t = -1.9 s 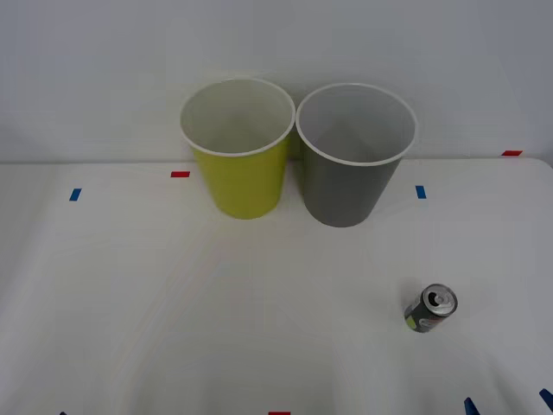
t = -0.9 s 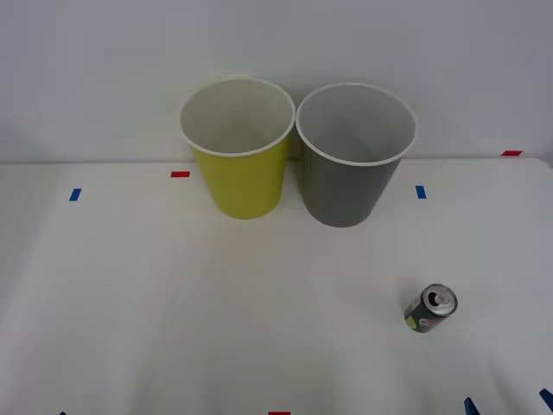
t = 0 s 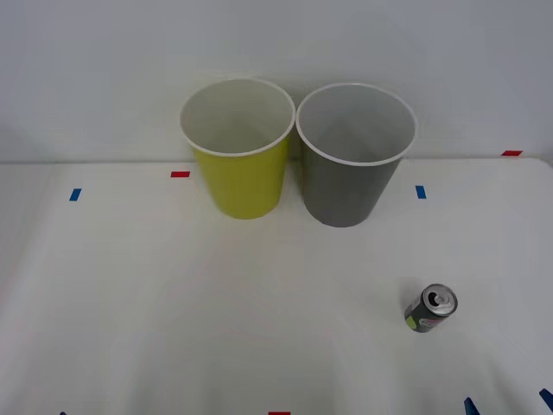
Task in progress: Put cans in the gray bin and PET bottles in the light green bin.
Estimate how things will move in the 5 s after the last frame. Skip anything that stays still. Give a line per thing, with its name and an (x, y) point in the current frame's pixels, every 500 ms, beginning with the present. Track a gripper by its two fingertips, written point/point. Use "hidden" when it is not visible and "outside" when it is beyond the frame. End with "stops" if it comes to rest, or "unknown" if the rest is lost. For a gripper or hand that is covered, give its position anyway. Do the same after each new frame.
black soda can: (431, 308) (431, 308) (431, 308) (431, 308) (431, 308) (431, 308) (431, 308) (431, 308) (431, 308) (437, 307) (445, 302)
robot's right gripper: (472, 402)/(541, 393) (472, 402)/(541, 393) (465, 406)/(533, 398) (448, 405)/(522, 391) (446, 406)/(518, 394) (429, 367)/(494, 356) (415, 337)/(476, 329) (402, 315)/(461, 308) (402, 288)/(460, 283) (424, 285)/(444, 284) (436, 283)/(442, 283)

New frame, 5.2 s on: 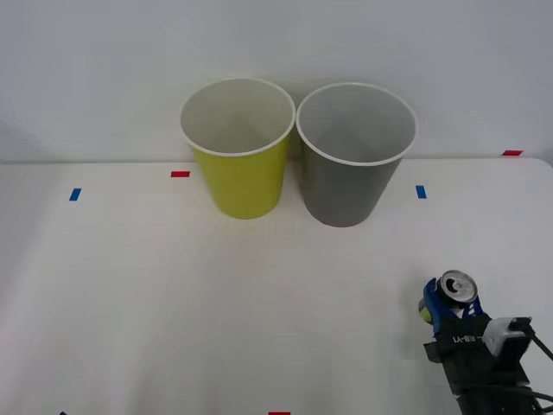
black soda can: (448, 299) (467, 268) (471, 222) (471, 187) (459, 159) (433, 116) (406, 76) (379, 36) (377, 32) (378, 34) (359, 131)
robot's right gripper: (439, 275)/(445, 275) (458, 244)/(465, 243) (461, 194)/(467, 193) (460, 166)/(467, 166) (451, 132)/(458, 132) (417, 77)/(424, 77) (381, 31)/(388, 31) (365, 9)/(372, 9) (365, 9)/(371, 9) (358, 10)/(385, 9) (338, 11)/(403, 8)

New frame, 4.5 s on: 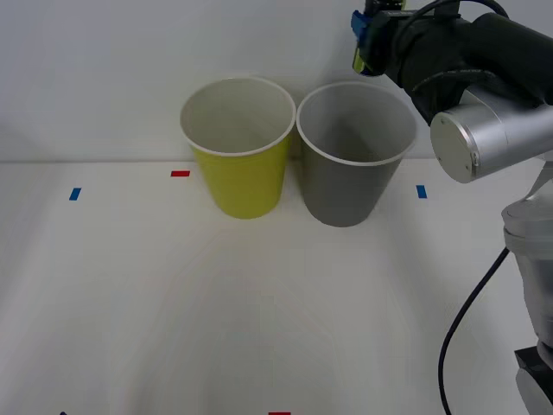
black soda can: (378, 35) (357, 138) hidden hidden hidden hidden hidden hidden hidden hidden hidden
robot's right gripper: (356, 10)/(386, 9) (338, 11)/(403, 8) (348, 6)/(416, 2) (387, 49)/(464, 44) (421, 94)/(499, 89) (443, 146)/(522, 136) (474, 226)/outside (511, 280)/outside (524, 358)/outside (518, 388)/outside (515, 397)/outside

